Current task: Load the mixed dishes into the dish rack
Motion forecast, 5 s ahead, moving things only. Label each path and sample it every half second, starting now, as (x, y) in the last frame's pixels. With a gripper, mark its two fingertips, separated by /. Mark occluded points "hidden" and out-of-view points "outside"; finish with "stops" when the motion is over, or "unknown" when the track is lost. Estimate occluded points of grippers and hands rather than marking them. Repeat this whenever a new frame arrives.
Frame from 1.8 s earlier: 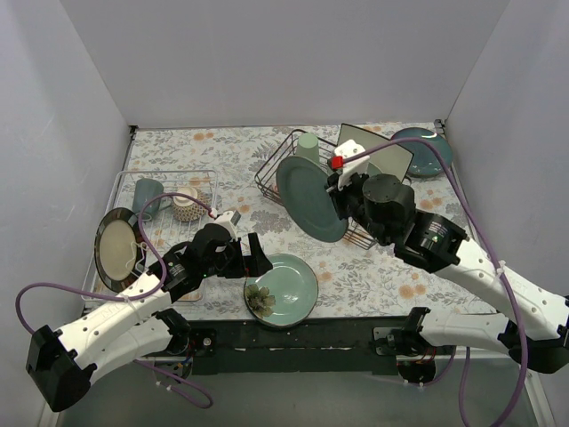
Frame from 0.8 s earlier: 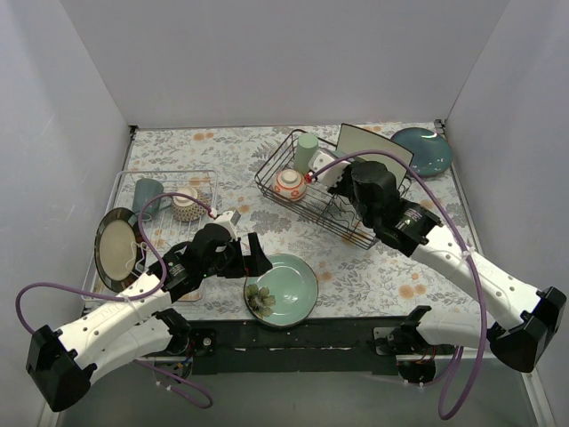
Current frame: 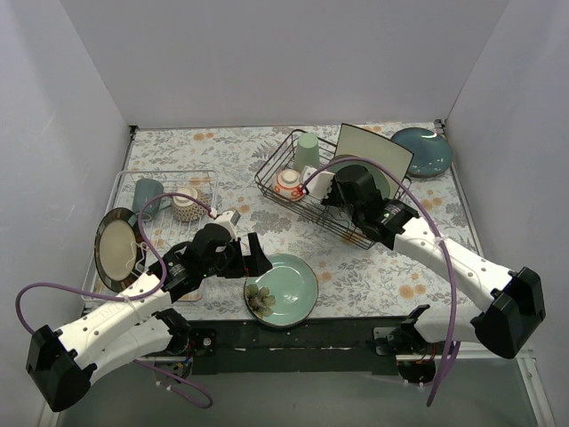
robot's right gripper: (345, 180)/(346, 178) (346, 180)/(347, 178) (354, 163)/(355, 161) (346, 171)/(347, 169) (342, 180)/(343, 179) (345, 178)/(348, 172) (353, 171)/(368, 152) (357, 165)/(382, 146) (340, 174)/(370, 157) (310, 269)/(325, 258) (309, 282)/(321, 277)

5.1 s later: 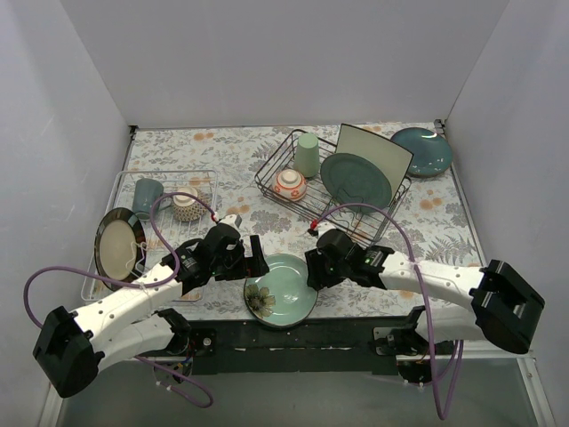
light green plate with flower: (281, 290) (283, 290) (292, 289) (300, 284) (308, 283) (310, 283) (310, 283) (311, 283) (315, 279) (320, 270) (320, 226)
robot's left gripper: (239, 272)/(268, 268) (239, 272)/(268, 268) (239, 272)/(268, 268) (243, 275)/(270, 273) (265, 275)/(278, 274) (279, 289)/(283, 289) (289, 292)/(291, 292) (293, 293)/(294, 293) (298, 296)/(299, 296) (281, 284)/(298, 285) (259, 272)/(290, 275)
robot's right gripper: (308, 283)/(320, 278) (314, 281)/(320, 279) (326, 277)/(326, 277) (332, 265)/(332, 265) (343, 266)/(343, 266) (345, 269)/(345, 269) (331, 276)/(356, 272) (322, 285)/(344, 281) (333, 276)/(336, 276) (339, 264)/(340, 264) (331, 206)/(331, 206)

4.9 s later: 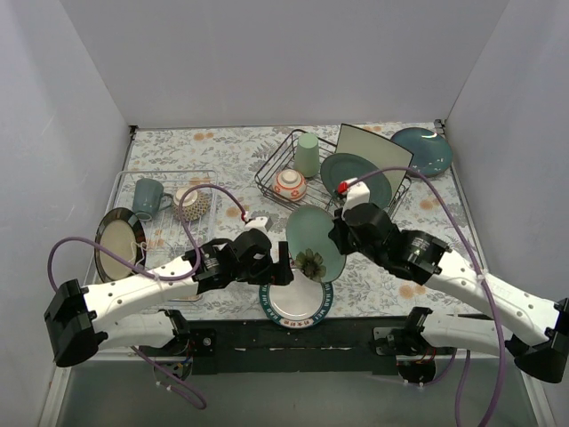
light green plate with flower: (316, 244) (331, 177) (350, 185) (352, 190) stops
robot's left gripper: (261, 274)/(293, 276) (254, 271)/(284, 275) (247, 273)/(277, 276) (246, 272)/(276, 275) (246, 271)/(275, 273) (246, 270)/(275, 273) (246, 270)/(275, 273) (246, 271)/(275, 273) (242, 275)/(272, 276) (240, 284)/(271, 282) (240, 293)/(270, 291)
robot's right gripper: (333, 232)/(333, 232) (346, 159)/(347, 159) (358, 165)/(358, 165) (355, 179)/(355, 179) (347, 185)/(347, 185) (343, 190)/(348, 182) (349, 175)/(364, 160) (355, 174)/(374, 160) (338, 197)/(357, 187) (317, 285)/(330, 278) (324, 290)/(338, 285)

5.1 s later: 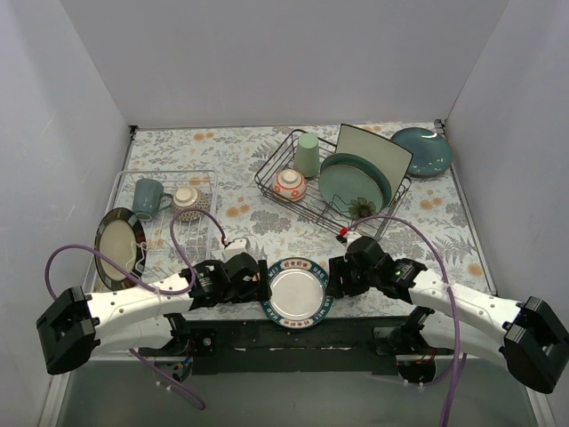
white plate with lettered teal rim: (296, 293) (296, 295) (299, 293) (307, 291) (310, 289) (308, 280) (309, 230) (331, 191) (348, 192) (350, 201) (346, 204)
robot's left gripper: (240, 294)/(270, 292) (248, 295)/(272, 293) (256, 293)/(268, 293) (273, 289)/(278, 289) (274, 290)/(279, 289) (257, 290)/(284, 288) (241, 285)/(272, 285) stops
robot's right gripper: (325, 292)/(340, 288) (328, 291)/(329, 291) (331, 284)/(331, 284) (330, 286)/(342, 286) (334, 281)/(334, 281) (331, 265)/(331, 265) (327, 221)/(327, 221) (349, 163)/(350, 163) (360, 176)/(360, 176) (358, 179)/(358, 179) (347, 187)/(347, 187)

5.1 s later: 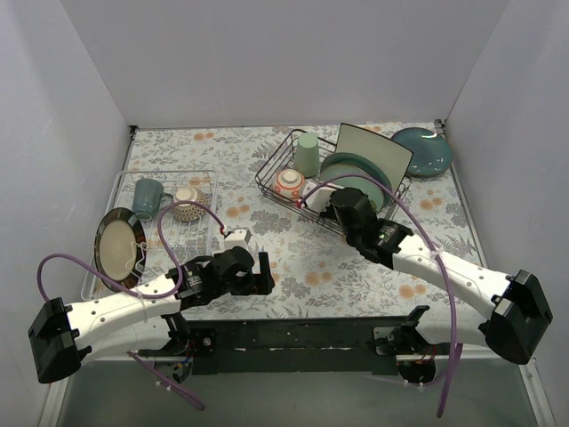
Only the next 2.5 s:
robot's left gripper: (243, 282)/(274, 282) (243, 281)/(273, 282) (243, 281)/(273, 282) (243, 281)/(273, 282) (240, 277)/(271, 276) (230, 264)/(261, 260)
robot's right gripper: (346, 189)/(346, 189) (337, 192)/(339, 188) (346, 187)/(357, 173) (358, 189)/(377, 174) (363, 200)/(398, 189) (366, 246)/(398, 243)

